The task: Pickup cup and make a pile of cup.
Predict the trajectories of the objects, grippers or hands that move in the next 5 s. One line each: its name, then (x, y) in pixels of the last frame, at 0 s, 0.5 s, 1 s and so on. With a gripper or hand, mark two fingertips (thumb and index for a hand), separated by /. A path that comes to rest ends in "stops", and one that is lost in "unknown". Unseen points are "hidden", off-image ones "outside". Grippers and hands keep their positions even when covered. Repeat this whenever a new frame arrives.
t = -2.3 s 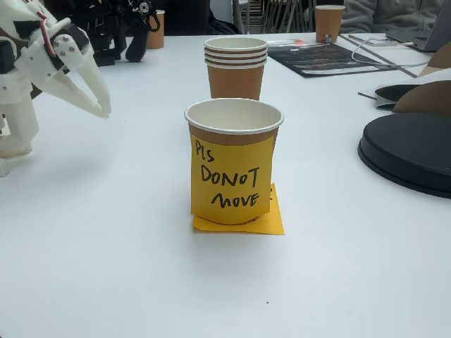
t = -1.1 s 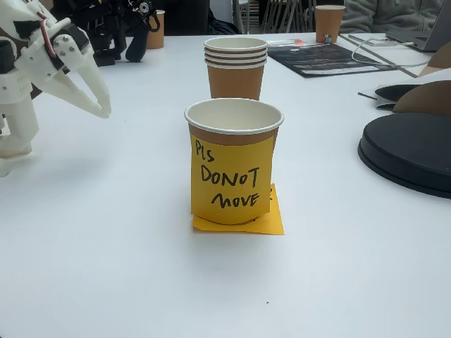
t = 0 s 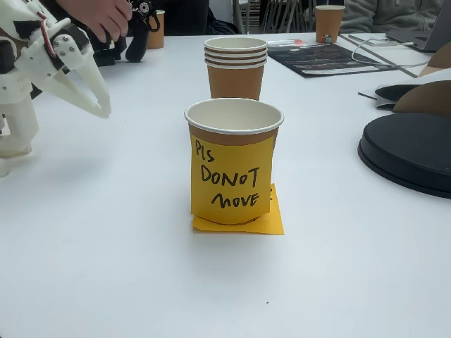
white robot gripper: (106, 117)/(109, 113) (106, 117)/(109, 113) (106, 117)/(109, 113) (114, 96)/(118, 92) (150, 44)/(153, 38) (167, 23)/(171, 18) (174, 19)/(184, 12) (162, 44)/(208, 18) (162, 66)/(217, 43) (180, 81)/(237, 63) (184, 91)/(242, 77)
human hand: (128, 7)/(130, 18) (135, 14)/(143, 22) (141, 21)/(156, 26) (147, 8)/(160, 16) (142, 1)/(154, 6) (139, 0)/(148, 3) (137, 0)/(144, 2) outside (151, 0)/(161, 2) (156, 0)/(168, 4) (156, 4)/(168, 10)

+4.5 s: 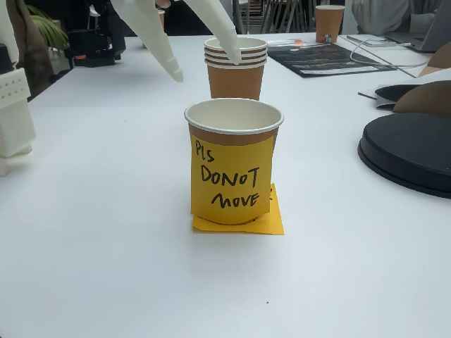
paper cup with yellow note: (233, 161) (233, 161) (233, 161) (233, 161) (233, 161) (233, 161) (233, 161) (236, 142) (238, 119) (241, 95) (246, 28)
white robot gripper: (180, 81)/(237, 63) (184, 91)/(242, 77) (184, 108)/(240, 100) (171, 125)/(228, 122) (168, 140)/(224, 138) (174, 153)/(214, 151) (179, 165)/(203, 164) (186, 151)/(203, 149) (193, 130)/(206, 128) (201, 110)/(209, 107) (212, 48)/(218, 43)
human hand: (156, 0)/(168, 4) (156, 4)/(168, 10) (154, 7)/(166, 14) (151, 14)/(168, 20) (155, 20)/(171, 27) (157, 24)/(173, 31) (159, 27)/(176, 34) outside outside outside outside

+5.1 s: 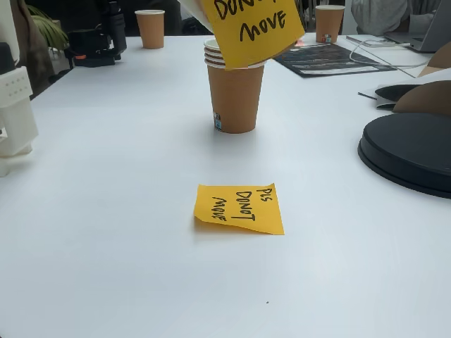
paper cup with yellow note: (247, 13) hidden hidden hidden hidden (218, 5) (217, 3) (223, 1) (225, 7) (227, 18) (229, 31)
white robot gripper: (214, 33)/(221, 28) outside outside outside outside (194, 18)/(199, 13) (191, 14)/(197, 10) (195, 6)/(200, 2) (198, 15)/(203, 11) (200, 29)/(206, 24) (201, 37)/(213, 30)

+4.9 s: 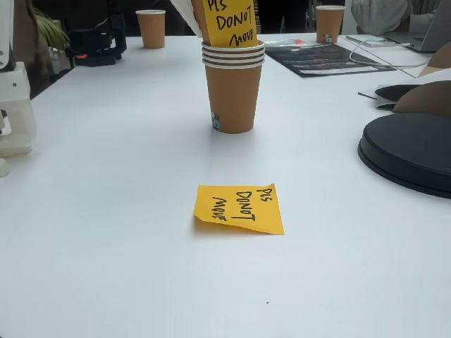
paper cup with yellow note: (228, 27) (232, 50) (233, 60) stops
white robot gripper: (201, 37)/(207, 32) (201, 36)/(234, 20) (201, 36)/(246, 15) (186, 33)/(232, 13) (168, 30)/(218, 7) (154, 27)/(208, 2) (161, 28)/(206, 0) (146, 44)/(193, 7) (132, 54)/(178, 18) (128, 64)/(159, 39) (124, 74)/(139, 61)
human hand: outside outside outside outside outside outside (151, 0)/(162, 1) (144, 0)/(158, 8) stops

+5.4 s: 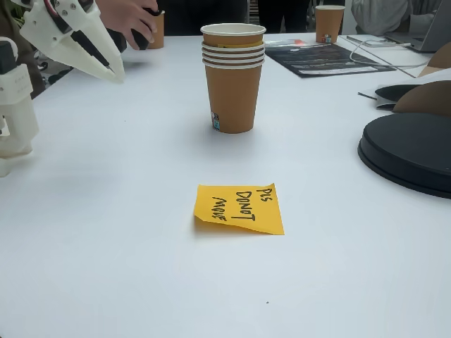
white robot gripper: (121, 82)/(123, 77) (119, 100)/(122, 95) (118, 114)/(121, 109) stops
human hand: (143, 4)/(157, 10) (143, 10)/(158, 19) (142, 15)/(158, 26) (142, 15)/(158, 27) (142, 15)/(158, 27) outside outside outside outside outside outside

